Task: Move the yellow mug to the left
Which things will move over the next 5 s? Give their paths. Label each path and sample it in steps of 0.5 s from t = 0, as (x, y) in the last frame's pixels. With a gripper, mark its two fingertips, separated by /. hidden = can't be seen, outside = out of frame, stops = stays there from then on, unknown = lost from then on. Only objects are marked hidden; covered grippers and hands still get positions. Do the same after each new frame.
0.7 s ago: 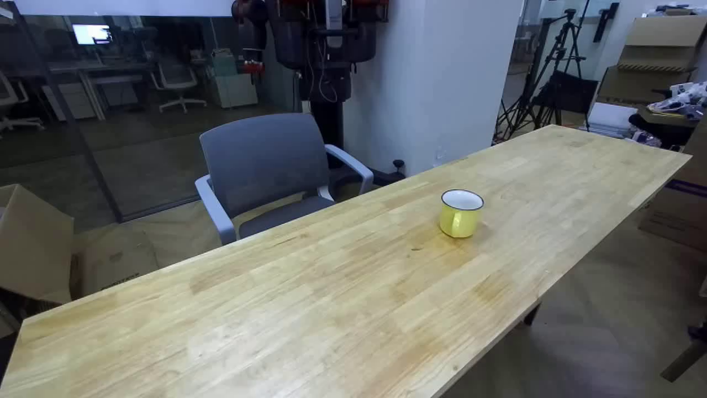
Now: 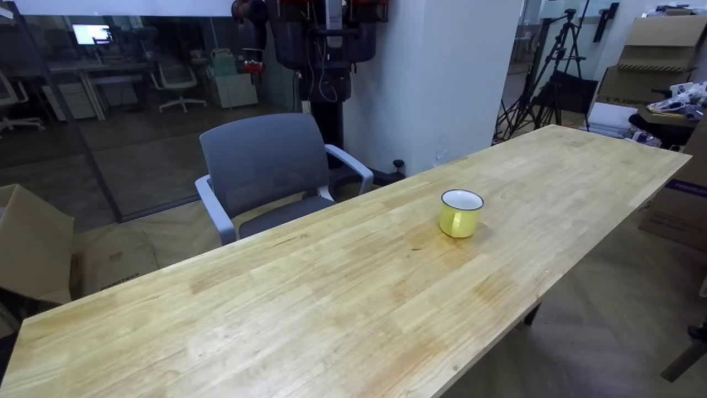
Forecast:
gripper: outside outside (631, 72)/(622, 80) (553, 140)/(544, 158) (522, 159)/(518, 179) (504, 160)/(491, 178) (482, 172)/(465, 189) (466, 189)/(448, 203) (459, 199)/(440, 211) (452, 208)/(439, 216) (446, 211)/(443, 212)

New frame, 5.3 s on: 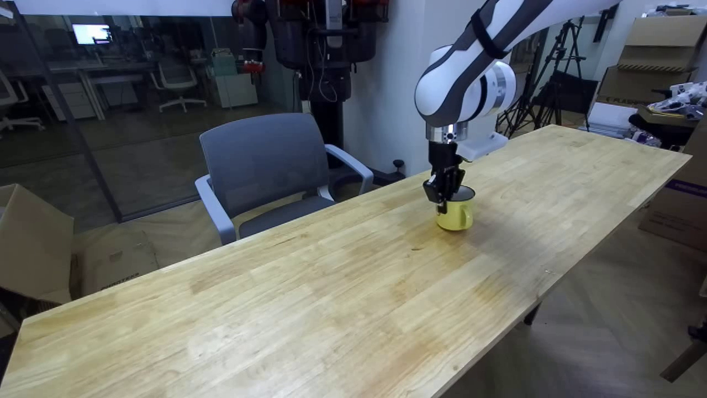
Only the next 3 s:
yellow mug: (455, 208) (446, 204) (422, 200) (403, 208) (405, 222) stops
gripper: (445, 211)/(442, 212) (437, 208)/(434, 209) (411, 200)/(408, 202) (391, 204)/(388, 205) (393, 220)/(389, 222) stops

